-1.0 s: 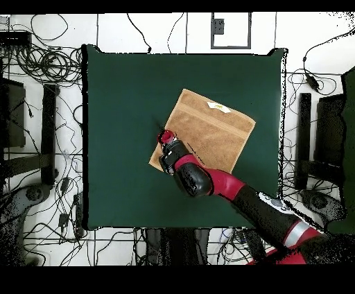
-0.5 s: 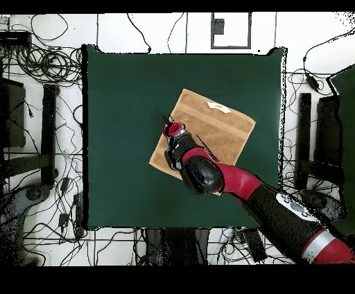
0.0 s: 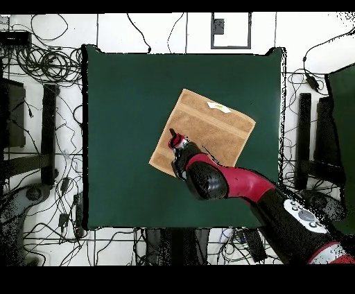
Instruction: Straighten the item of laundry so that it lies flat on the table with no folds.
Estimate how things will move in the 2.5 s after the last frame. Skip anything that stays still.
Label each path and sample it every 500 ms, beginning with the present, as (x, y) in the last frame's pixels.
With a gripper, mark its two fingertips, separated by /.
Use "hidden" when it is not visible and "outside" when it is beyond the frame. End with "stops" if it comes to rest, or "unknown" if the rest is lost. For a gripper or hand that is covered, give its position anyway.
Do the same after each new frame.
gripper: (176, 131)/(183, 137) (193, 158)/(201, 162) (207, 166)/(216, 171) (219, 187)/(229, 193) (239, 190)/(248, 195) (241, 193)/(250, 198)

